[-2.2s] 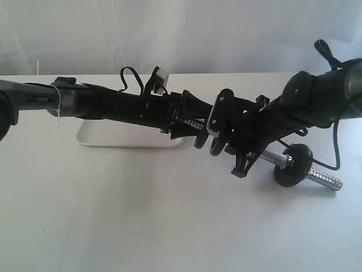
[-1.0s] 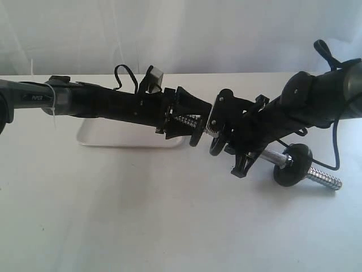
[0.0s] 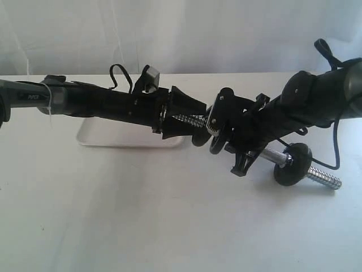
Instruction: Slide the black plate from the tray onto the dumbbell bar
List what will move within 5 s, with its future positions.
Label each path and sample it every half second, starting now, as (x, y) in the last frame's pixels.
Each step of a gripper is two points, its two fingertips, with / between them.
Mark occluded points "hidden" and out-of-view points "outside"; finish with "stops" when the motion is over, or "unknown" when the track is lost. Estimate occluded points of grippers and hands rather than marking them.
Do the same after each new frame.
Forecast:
black weight plate: (204, 126) (213, 131) (213, 131) (212, 135) (203, 148) (197, 154) (196, 145) (194, 132) (193, 122) stops
chrome dumbbell bar with plates: (256, 150) (258, 148) (258, 148) (256, 150) (249, 156) (244, 158) (243, 151) (242, 142) (240, 135) stops
robot's left gripper: (198, 132)/(210, 110) (191, 122)/(201, 99) (164, 122)/(174, 102) (138, 113)/(138, 113) (129, 108)/(129, 108) (129, 108)/(129, 108) (129, 108)/(129, 108) (129, 108)/(129, 108) (128, 109)/(129, 108) (116, 119)/(117, 118) (73, 120)/(75, 120)
robot's right gripper: (229, 150)/(233, 138) (229, 149)/(234, 138) (230, 149)/(234, 138) (230, 150)/(234, 139) (216, 165)/(217, 152) (214, 167)/(215, 154) (213, 160)/(215, 140) (212, 151)/(217, 128) (212, 127)/(219, 104) (211, 129)/(219, 107) (204, 105)/(204, 104)

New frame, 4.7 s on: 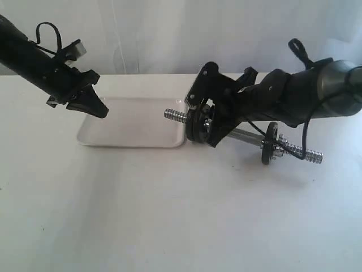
robot's left gripper: (104, 114)/(105, 114) (48, 127)/(50, 127) (40, 120)/(42, 120) (24, 117)/(26, 117) outside outside outside outside outside outside outside
robot's right gripper: (211, 117)/(217, 106) (208, 103)/(208, 103) (321, 115)/(321, 115) (343, 122)/(343, 122) (361, 119)/(361, 119) outside outside outside outside outside outside

